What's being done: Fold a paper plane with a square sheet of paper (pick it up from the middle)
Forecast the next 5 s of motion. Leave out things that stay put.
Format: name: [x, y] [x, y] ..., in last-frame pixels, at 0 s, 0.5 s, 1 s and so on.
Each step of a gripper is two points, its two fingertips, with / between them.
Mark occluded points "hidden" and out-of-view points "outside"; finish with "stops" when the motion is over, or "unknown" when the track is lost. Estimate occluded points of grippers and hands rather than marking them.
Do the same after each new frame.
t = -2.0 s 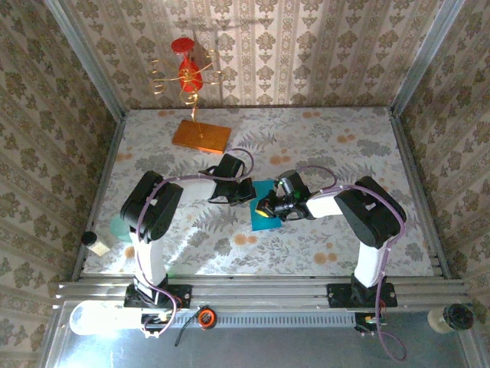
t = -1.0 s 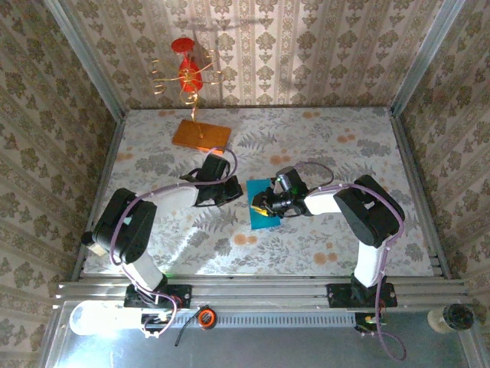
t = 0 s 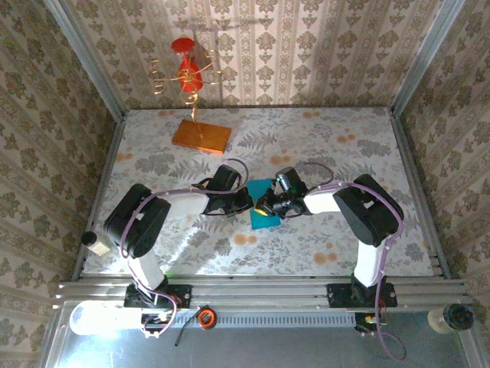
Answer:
robot's left gripper: [252, 205]/[252, 205] [252, 205]/[252, 205] [252, 206]/[252, 206] [252, 206]/[252, 206] [252, 206]/[252, 206] [252, 205]/[252, 205] [258, 214]/[258, 214] [259, 216]/[259, 216] [257, 217]/[257, 216] [256, 218]/[257, 217] [246, 228]/[246, 228]

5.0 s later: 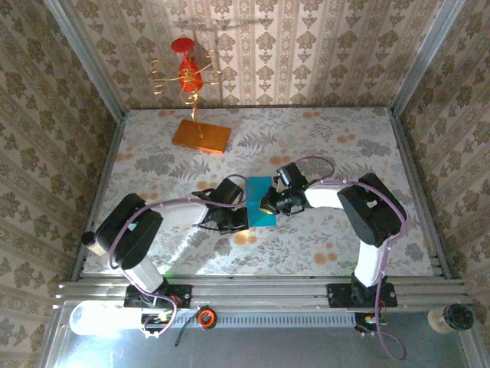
robot's left gripper: [246, 228]/[247, 228] [252, 217]/[252, 217] [250, 218]/[251, 217] [251, 217]/[251, 217] [250, 217]/[251, 217] [251, 218]/[251, 218] [251, 217]/[252, 217] [252, 212]/[253, 212] [251, 208]/[253, 207] stops
robot's right gripper: [263, 208]/[264, 208] [263, 208]/[264, 208] [262, 207]/[263, 207] [259, 207]/[259, 207] [259, 212]/[259, 212] [265, 206]/[265, 206] [276, 191]/[277, 191] [283, 186]/[284, 187] [279, 198]/[284, 201] [273, 204]/[277, 207] [271, 205]/[275, 208]

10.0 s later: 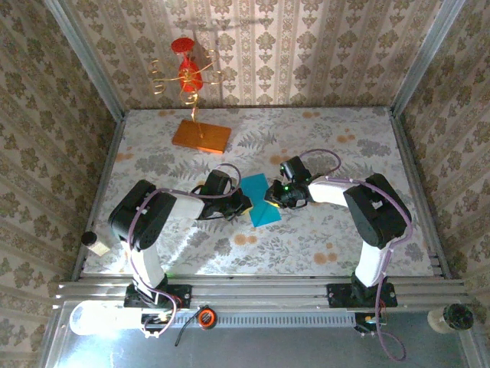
blue folded paper sheet: [260, 200] [260, 200] [260, 200] [259, 199] [256, 174] [249, 157] [247, 154] [250, 153] [245, 160] [231, 164] [236, 180]
robot's left gripper: [251, 207]/[252, 206] [251, 207]/[251, 206] [251, 207]/[251, 206] [247, 204]/[249, 203] [222, 181]/[230, 175] [230, 176]/[244, 167] [238, 165]/[246, 161] [240, 162]/[243, 161] [239, 166]/[239, 166] [228, 168]/[229, 168] [231, 182]/[232, 182]
robot's right gripper: [267, 199]/[271, 201] [264, 197]/[268, 199] [264, 203]/[267, 204] [261, 203]/[262, 204] [262, 180]/[262, 180] [254, 163]/[255, 163] [254, 159]/[254, 159] [255, 159]/[255, 159] [258, 161]/[263, 165] [292, 164]/[303, 172] [318, 170]/[329, 179]

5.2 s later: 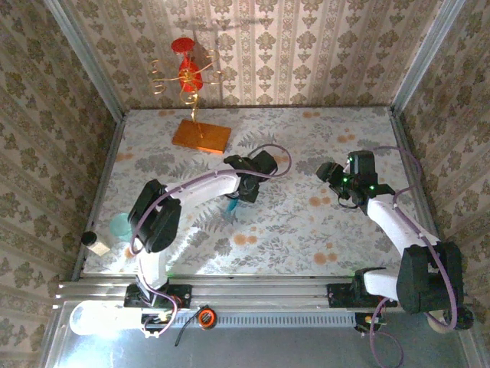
blue folded paper sheet: [240, 188] [242, 195] [242, 198] [245, 201] [263, 206] [268, 206] [266, 206] stops
robot's left gripper: [237, 190]/[242, 192] [225, 190]/[244, 191] [200, 194]/[224, 188] [198, 194]/[222, 187] [202, 196]/[226, 189] [219, 203]/[241, 198] [236, 210]/[251, 205] [245, 215]/[252, 213] [246, 222]/[253, 220] [247, 223]/[256, 220] [248, 222]/[258, 218]
robot's right gripper: [321, 171]/[332, 181] [295, 181]/[304, 187] [244, 199]/[247, 200] [242, 209]/[245, 208] [270, 216]/[273, 215] [277, 203]/[284, 204] [275, 207]/[279, 208] [272, 205]/[275, 206] stops

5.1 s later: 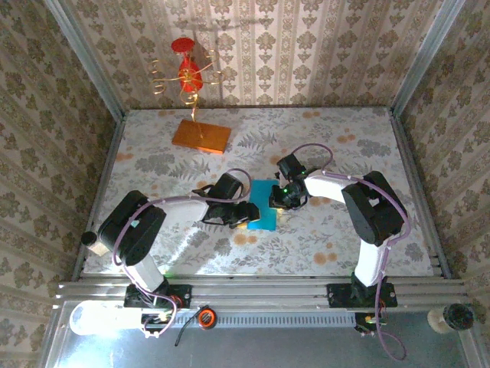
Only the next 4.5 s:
robot's left gripper: [248, 222]/[258, 218] [255, 215]/[264, 211] [255, 208]/[263, 203] [255, 202]/[260, 198] [255, 202]/[256, 202] [253, 201]/[254, 201] stops
robot's right gripper: [273, 206]/[276, 206] [273, 206]/[276, 206] [273, 206]/[276, 206] [273, 206]/[276, 206] [270, 204]/[275, 205] [269, 192]/[282, 190] [259, 214]/[270, 203] [255, 228]/[265, 213] [258, 215]/[265, 205] [260, 214]/[264, 208]

